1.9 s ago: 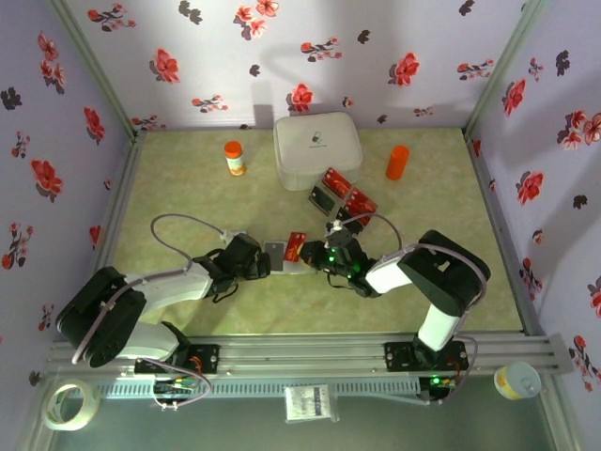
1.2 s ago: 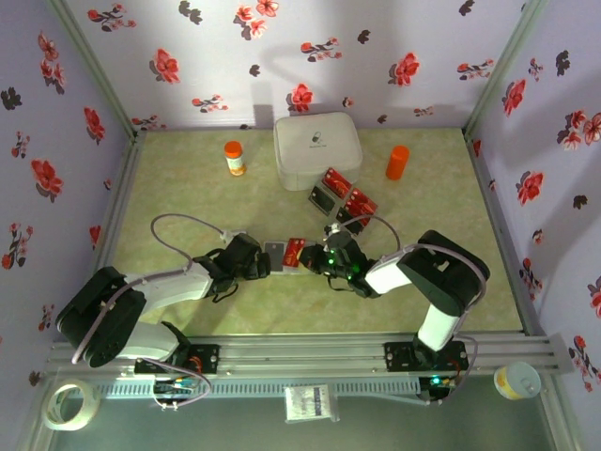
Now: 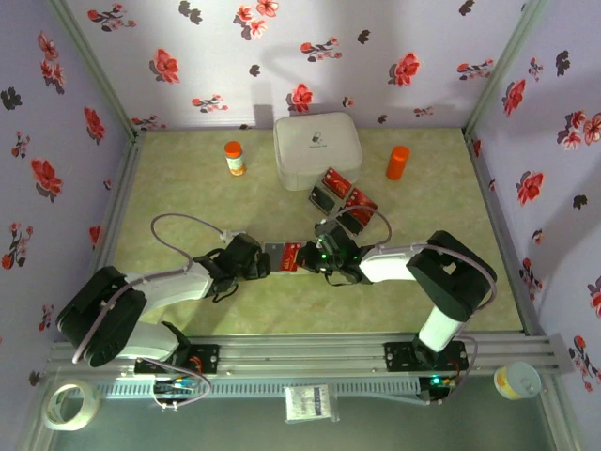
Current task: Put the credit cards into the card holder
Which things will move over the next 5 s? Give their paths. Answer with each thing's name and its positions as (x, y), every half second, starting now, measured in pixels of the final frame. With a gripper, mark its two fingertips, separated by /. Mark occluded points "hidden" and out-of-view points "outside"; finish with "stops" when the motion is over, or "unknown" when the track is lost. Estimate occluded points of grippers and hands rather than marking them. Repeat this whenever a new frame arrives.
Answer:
red credit card: (291, 256) (288, 257) (286, 257) (284, 257) (278, 257) stops
robot's right gripper: (297, 259)/(298, 259) (294, 260)/(294, 260) (293, 258)/(302, 260) (293, 252)/(296, 252) (282, 256)/(284, 256) stops

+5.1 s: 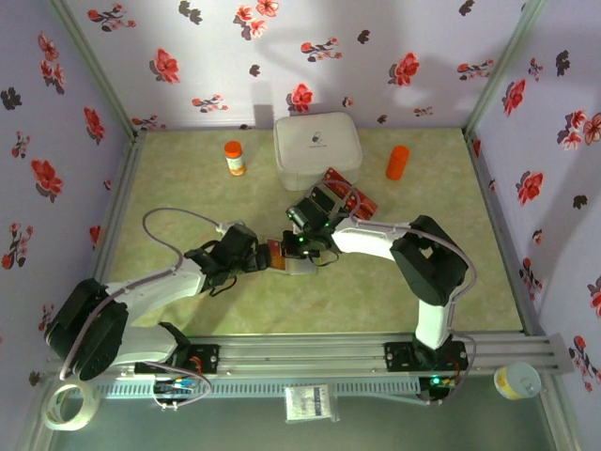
robot's left gripper: (232, 258)/(263, 253) (233, 255)/(264, 249) (242, 246)/(273, 241) (253, 248)/(285, 246) (258, 252)/(289, 250) (258, 258)/(289, 258) (260, 256)/(291, 256) (261, 261)/(290, 261) stops
robot's right gripper: (285, 252)/(285, 252) (286, 250)/(286, 250) (305, 242)/(306, 242) (308, 245)/(308, 245) (301, 247)/(301, 247) (295, 247)/(296, 247) (293, 247)/(294, 247) (291, 247)/(291, 247) (290, 242)/(300, 245) (289, 243)/(301, 247) (282, 241)/(294, 245)

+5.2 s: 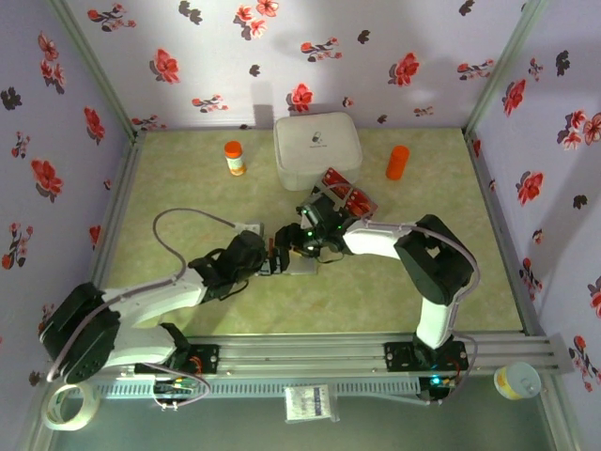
robot's left gripper: (254, 253)/(284, 252) (238, 251)/(268, 248) (236, 260)/(266, 258) (238, 265)/(268, 263) (235, 266)/(266, 263) stops
robot's right gripper: (276, 245)/(288, 249) (261, 245)/(274, 250) (260, 244)/(273, 250) (259, 243)/(271, 249) (268, 237)/(279, 241) (282, 248)/(282, 248) (278, 253)/(278, 253) (278, 253)/(278, 253) (276, 244)/(282, 246) (325, 209)/(334, 209) (347, 216)/(356, 213)

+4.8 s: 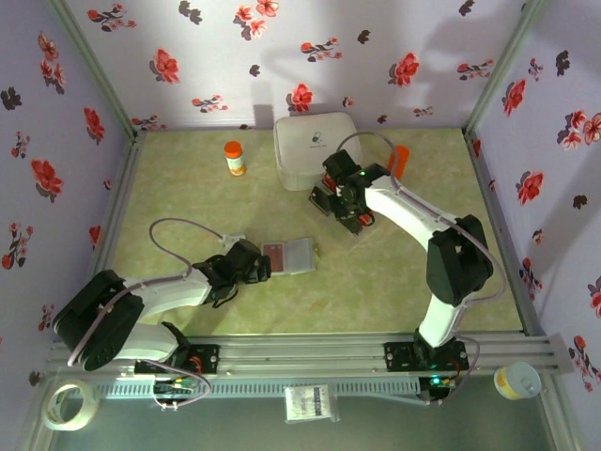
black credit card: (349, 222) (349, 222) (343, 219) (338, 209) (316, 222) (289, 241) (290, 241) (290, 244) stops
robot's right gripper: (342, 212)/(351, 210) (349, 219)/(357, 216) (351, 219)/(352, 219) (345, 211)/(345, 211) (312, 232)/(312, 232) (296, 243)/(296, 243) (298, 244)/(298, 244) (299, 250)/(299, 250) stops

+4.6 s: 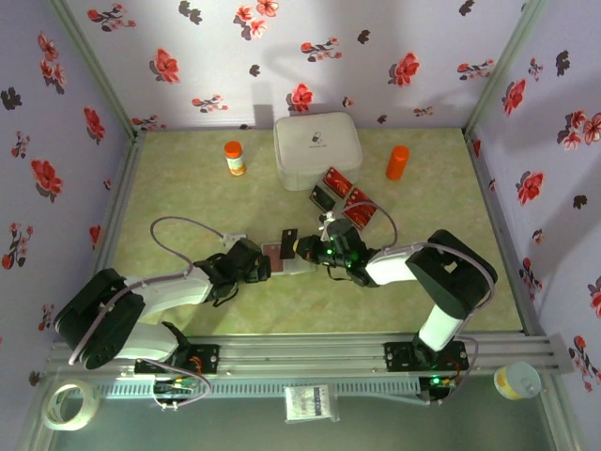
robot's right gripper: (296, 246)/(296, 246) (297, 251)/(297, 251) (297, 252)/(297, 252) (294, 248)/(294, 248) (302, 240)/(302, 240) (300, 244)/(300, 244) (301, 247)/(301, 247) (299, 249)/(299, 249) (296, 252)/(296, 252) (296, 255)/(297, 255) (297, 259)/(297, 259)

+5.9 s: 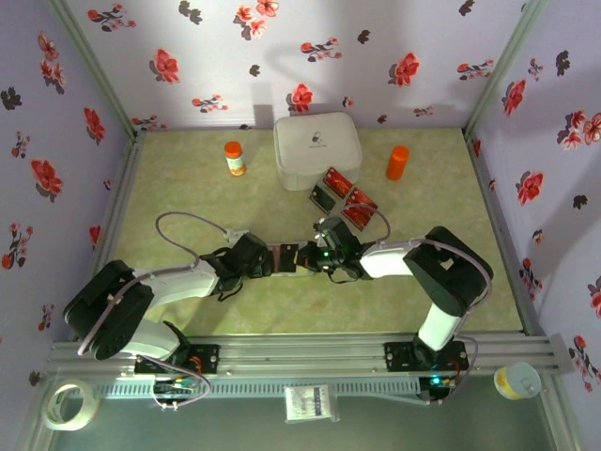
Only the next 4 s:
black credit card: (288, 258) (285, 258) (279, 258) (277, 258) (277, 258) (270, 260) stops
robot's left gripper: (234, 264)/(265, 260) (234, 264)/(265, 259) (228, 265)/(260, 260) (221, 267)/(252, 261) stops
robot's right gripper: (297, 261)/(297, 261) (294, 261)/(294, 261) (286, 260)/(286, 260) (285, 257)/(294, 258) (283, 255)/(286, 255) (272, 259)/(274, 259) (275, 252)/(277, 252) (280, 256)/(280, 256) (277, 257)/(277, 257)

